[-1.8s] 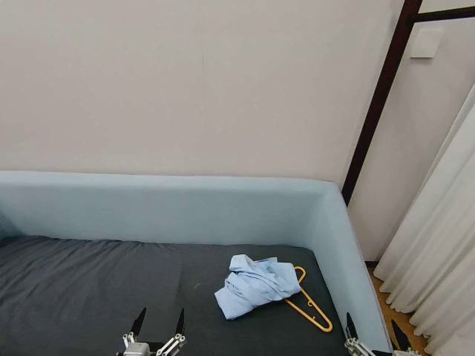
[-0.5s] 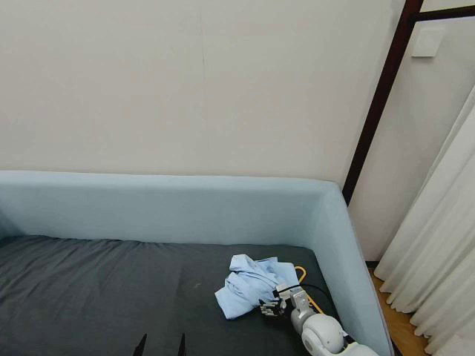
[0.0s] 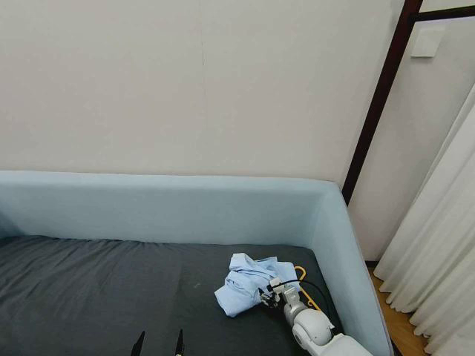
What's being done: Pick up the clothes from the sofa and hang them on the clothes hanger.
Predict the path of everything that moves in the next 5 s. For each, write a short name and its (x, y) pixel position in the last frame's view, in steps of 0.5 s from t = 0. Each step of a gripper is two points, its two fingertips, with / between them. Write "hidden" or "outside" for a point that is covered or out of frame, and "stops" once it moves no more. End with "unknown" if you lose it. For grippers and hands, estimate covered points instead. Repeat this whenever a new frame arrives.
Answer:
light blue shirt: (255, 283) (255, 282) (260, 277) (258, 254) (249, 220) (232, 257) (220, 288) (227, 292) (233, 295) stops
robot's left gripper: (145, 335)/(180, 333) (144, 334)/(178, 331) (143, 334)/(177, 331) (142, 331)/(177, 328) (138, 328)/(172, 324) (128, 331)/(164, 325) (133, 335)/(168, 329) (136, 337)/(171, 333) (135, 338)/(169, 334) (123, 348)/(159, 345) (126, 352)/(162, 349)
robot's right gripper: (275, 282)/(261, 289) (271, 285)/(268, 287) (271, 281)/(271, 281) (267, 216)/(267, 216) (245, 159)/(245, 159) (202, 136)/(201, 136) (293, 279)/(292, 279) (309, 285)/(304, 286) (296, 291)/(278, 298) (256, 297)/(234, 311) (240, 283)/(220, 295)

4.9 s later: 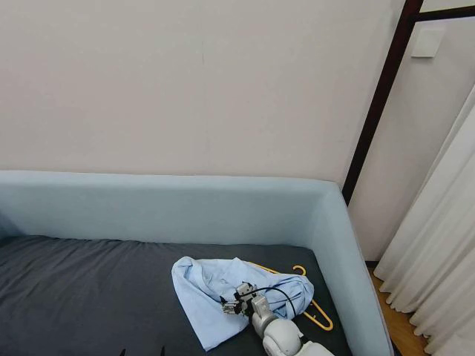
robot's left gripper: (125, 352)/(161, 349) (122, 355)/(159, 351) outside/(159, 352) (123, 349)/(158, 345) (131, 291)/(162, 298) (139, 274)/(163, 288) (173, 273)/(191, 289) (182, 278)/(196, 292) (190, 282)/(200, 292) (197, 287)/(197, 287) (185, 257)/(185, 257)
robot's right gripper: (243, 283)/(222, 296) (227, 284)/(212, 294) (223, 285)/(218, 288) (225, 269)/(225, 269) (237, 268)/(237, 268) (257, 251)/(257, 251) (258, 249)/(258, 249) (251, 248)/(251, 248) (254, 248)/(254, 248) (255, 249)/(255, 249) (238, 271)/(238, 271)

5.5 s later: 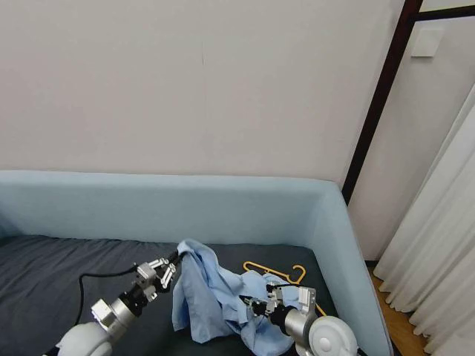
light blue shirt: (229, 300) (240, 309) (240, 309) (240, 309) (240, 309) (241, 302) (246, 270) (246, 263) (242, 277) (240, 285) (240, 287)
robot's left gripper: (185, 250)/(185, 250) (201, 270)/(201, 271) (199, 273)/(199, 273) (198, 272)/(198, 272) (196, 274)/(196, 274) (196, 274)/(196, 274) (194, 210)/(194, 210) (200, 209)/(200, 209) (206, 222)/(206, 222) (207, 226)/(207, 226) (208, 228)/(208, 228)
robot's right gripper: (242, 296)/(242, 296) (282, 303)/(272, 304) (287, 297)/(267, 313) (290, 302)/(275, 313) (281, 306)/(278, 308) (283, 300)/(283, 300) (299, 241)/(299, 241) (291, 252)/(290, 252) (287, 268)/(279, 275) (281, 285)/(275, 290) (287, 285)/(276, 292)

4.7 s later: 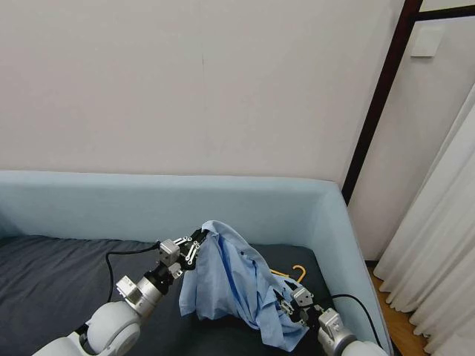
light blue shirt: (240, 286) (240, 288) (240, 279) (250, 234) (244, 191) (217, 191) (216, 234) (215, 277) (219, 294) (222, 300) (222, 301)
robot's left gripper: (207, 227)/(208, 227) (209, 229)/(209, 229) (206, 225)/(206, 225) (211, 162)/(211, 162) (183, 116)/(184, 116) (152, 99)/(152, 100) (165, 151)/(165, 151) (150, 187)/(150, 187) (183, 222)/(183, 222) (177, 227)/(177, 227) (174, 228)/(175, 228)
robot's right gripper: (286, 283)/(276, 291) (281, 290)/(276, 293) (279, 275)/(279, 275) (295, 177)/(295, 178) (294, 114)/(294, 114) (289, 135)/(289, 135) (288, 170)/(288, 170) (249, 214)/(249, 214) (282, 242)/(281, 242) (273, 243)/(273, 243) (284, 240)/(275, 243)

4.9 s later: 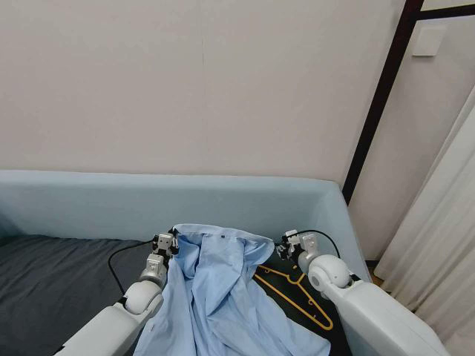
orange clothes hanger: (291, 293) (291, 293) (291, 293) (291, 293) (291, 293) (294, 282) (294, 260) (289, 257) (266, 272) (263, 264) (259, 256)
robot's left gripper: (174, 228)/(174, 228) (177, 233)/(177, 233) (183, 234)/(183, 235) (185, 238)/(185, 238) (185, 238)/(185, 238) (185, 238)/(185, 238) (181, 236)/(181, 236) (187, 232)/(187, 232) (186, 228)/(186, 228) (191, 232)/(191, 232) (195, 233)/(195, 233)
robot's right gripper: (283, 241)/(276, 243) (314, 275)/(294, 281) (311, 285)/(291, 291) (314, 289)/(298, 291) (308, 294)/(304, 295) (307, 295)/(306, 295) (304, 264)/(303, 264) (308, 258)/(307, 259) (290, 272)/(290, 273) (276, 260)/(275, 261) (282, 253)/(281, 254)

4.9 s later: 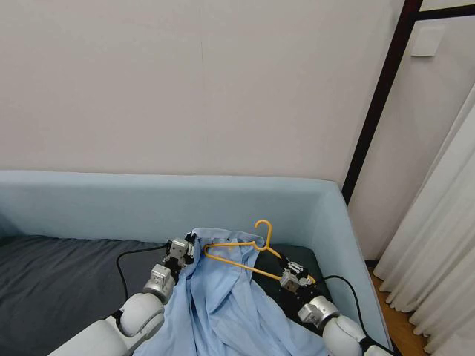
orange clothes hanger: (260, 257) (252, 254) (243, 252) (234, 249) (230, 248) (233, 245) (240, 244) (240, 243) (240, 242) (238, 244) (235, 248)
robot's left gripper: (194, 232)/(194, 232) (213, 236)/(213, 236) (223, 230)/(223, 230) (231, 238)/(232, 238) (225, 248)/(225, 248) (221, 258)/(228, 263) (191, 263)/(212, 281) (183, 207)/(200, 228) (209, 209)/(214, 232) (213, 221)/(217, 241) (217, 233)/(218, 242)
robot's right gripper: (280, 256)/(279, 257) (272, 247)/(271, 248) (262, 247)/(261, 248) (253, 244)/(252, 245) (252, 242)/(251, 243) (254, 237)/(254, 238) (258, 239)/(257, 240) (253, 233)/(253, 234) (260, 236)/(259, 237) (258, 238)/(257, 239) (256, 245)/(255, 246)

